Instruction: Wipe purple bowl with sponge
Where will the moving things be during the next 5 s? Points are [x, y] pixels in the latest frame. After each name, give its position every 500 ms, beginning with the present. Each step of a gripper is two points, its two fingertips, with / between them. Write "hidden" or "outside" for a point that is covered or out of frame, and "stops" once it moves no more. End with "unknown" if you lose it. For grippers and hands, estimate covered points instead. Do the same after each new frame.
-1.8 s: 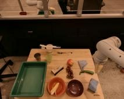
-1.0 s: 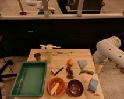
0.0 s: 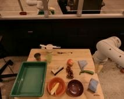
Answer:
robot's right gripper: [96, 72]/[92, 58] [96, 72]/[92, 58] [96, 72]/[92, 58] [98, 73]/[88, 60] [101, 73]/[87, 65] [101, 74]/[87, 66] [100, 78]/[87, 69] [99, 82]/[87, 73] [99, 84]/[86, 75] [100, 87]/[87, 77] [101, 88]/[89, 79]

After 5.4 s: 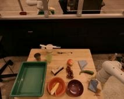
blue sponge: [93, 86] [93, 86] [94, 86] [95, 85] [97, 83] [97, 81] [96, 79] [94, 80] [86, 82] [80, 84] [78, 85]
robot's right gripper: [101, 88]/[88, 79] [99, 88]/[89, 80] [95, 85]/[92, 83] [96, 83]/[95, 82] [98, 81]/[97, 80] [99, 78]/[98, 77] [98, 77]/[97, 77] [97, 78]/[97, 77] [88, 80]/[87, 80] [80, 84]/[79, 83] [79, 85]/[78, 84]

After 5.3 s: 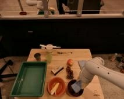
blue sponge: [77, 86] [76, 88] [75, 89] [74, 91] [77, 87] [75, 87] [73, 90] [77, 91] [78, 89] [76, 89] [77, 90]
robot's right gripper: [79, 84]/[79, 84] [79, 82]/[78, 81] [77, 85]/[77, 84] [76, 89]/[75, 88] [80, 85]/[79, 84] [77, 85]/[76, 84] [76, 87]/[75, 87] [80, 89]/[79, 88] [80, 86]/[80, 86] [77, 85]/[77, 85] [76, 87]/[75, 87]

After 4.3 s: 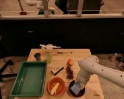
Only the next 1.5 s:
blue sponge: [76, 88] [77, 89] [77, 90] [78, 92]
robot's right gripper: [78, 86]/[78, 85] [76, 86]/[75, 85] [77, 89]/[76, 89] [80, 90]/[79, 89]

